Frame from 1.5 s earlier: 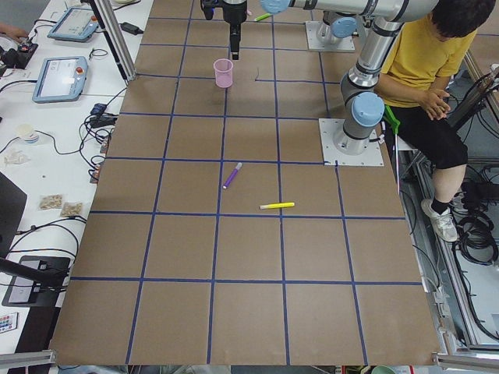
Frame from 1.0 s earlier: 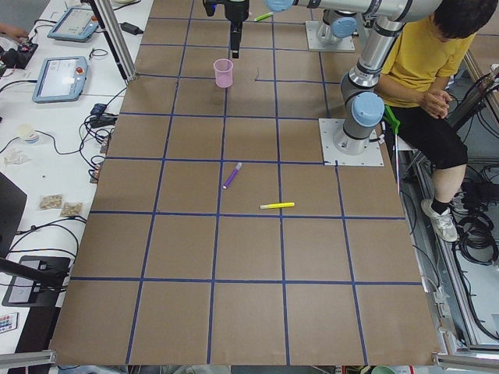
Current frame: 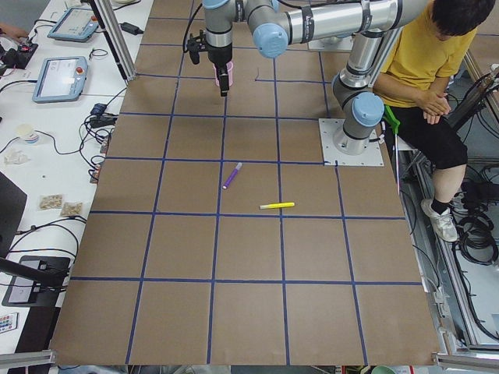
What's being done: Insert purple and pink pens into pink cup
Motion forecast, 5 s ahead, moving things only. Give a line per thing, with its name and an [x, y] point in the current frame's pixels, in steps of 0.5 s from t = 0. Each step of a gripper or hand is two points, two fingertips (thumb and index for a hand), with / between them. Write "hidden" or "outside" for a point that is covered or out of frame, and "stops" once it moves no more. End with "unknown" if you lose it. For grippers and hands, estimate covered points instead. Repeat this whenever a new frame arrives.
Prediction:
purple pen: [232, 175] [232, 175] [232, 175] [232, 175] [232, 175] [232, 175] [232, 175] [232, 175] [230, 172] [225, 163] [220, 144]
hand of person in yellow on the left: [446, 102]/[448, 111] [442, 106]/[444, 116] [439, 111]/[440, 121] [439, 110]/[441, 120] [447, 98]/[450, 107] [441, 98]/[445, 107] [436, 99]/[440, 108] [429, 106]/[432, 113] [420, 115]/[422, 120] [414, 118]/[414, 124] [412, 121]/[410, 126]
hand of person in yellow on the right: [427, 116]/[430, 123] [432, 114]/[433, 122] [438, 112]/[436, 120] [437, 111]/[434, 120] [425, 112]/[426, 120] [431, 109]/[431, 116] [437, 106]/[435, 112] [434, 108]/[432, 114] [423, 115]/[422, 121] [419, 118]/[416, 123] [417, 121]/[413, 126]
robot's left gripper: [224, 96]/[220, 79] [227, 138]/[217, 121] [239, 173]/[225, 157] [232, 187]/[218, 171] [235, 187]/[223, 176] [235, 186]/[225, 176] [234, 187]/[224, 178] [231, 185]/[224, 179] [227, 183]/[224, 180] [221, 177]/[218, 175] [213, 151]/[211, 148]
robot's right gripper: outside outside outside outside outside outside [245, 2]/[234, 6] [246, 8]/[235, 12] [246, 10]/[237, 13] [243, 12]/[241, 12] [240, 1]/[237, 2]

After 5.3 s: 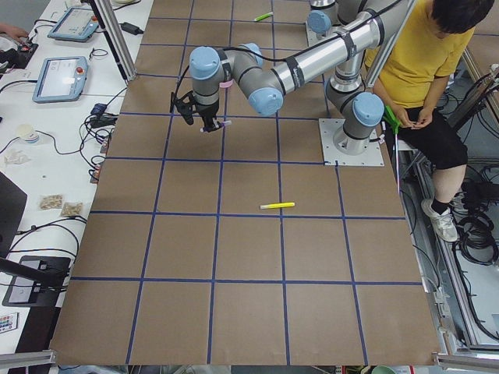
purple pen: [216, 126] [215, 111] [214, 96] [214, 88] [214, 86] [213, 85] [213, 85] [213, 84] [212, 82] [211, 73] [210, 63]
pink pen: hidden hidden hidden hidden [229, 45] [229, 49] [228, 54] [227, 59] [226, 68] stops
robot's left gripper: [210, 132]/[208, 129] [208, 104]/[206, 101] [208, 94]/[207, 90] [208, 91]/[207, 88] [209, 90]/[207, 87] [209, 90]/[207, 87] [209, 90]/[207, 86] [209, 89]/[207, 85] [208, 86]/[207, 83] [197, 70]/[196, 67] [199, 56]/[197, 52]
robot's right gripper: outside outside [236, 1]/[233, 1] [233, 19]/[229, 18] [234, 39]/[230, 37] [229, 50]/[225, 49] [230, 52]/[227, 51] [230, 53]/[226, 52] [233, 52]/[221, 46] [227, 29]/[214, 22] [226, 6]/outside

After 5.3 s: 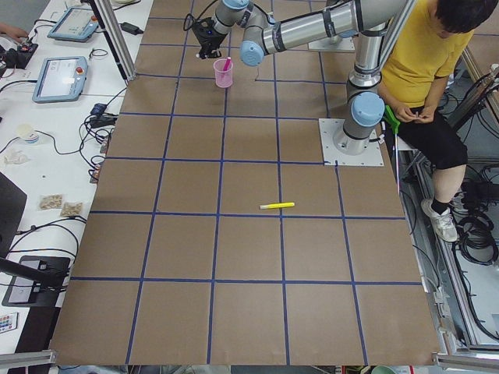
purple pen: [210, 56] [213, 60] [216, 62] [218, 62] [220, 65] [222, 69] [223, 71] stops
hand of person in yellow on the left: [416, 115]/[416, 120] [418, 114]/[419, 119] [415, 116]/[416, 122] [417, 115]/[418, 119] [418, 114]/[419, 119] [417, 114]/[418, 119] [417, 115]/[418, 120] [416, 116]/[417, 121] [416, 117]/[417, 122] [425, 94]/[427, 97] [437, 65]/[440, 66]
robot's left gripper: [203, 60]/[201, 57] [207, 65]/[205, 63] [210, 67]/[207, 64] [213, 66]/[211, 63] [220, 67]/[217, 64] [222, 70]/[220, 68] [223, 70]/[221, 68] [225, 73]/[217, 66] [227, 74]/[214, 61] [223, 85]/[213, 72] [227, 89]/[223, 74]

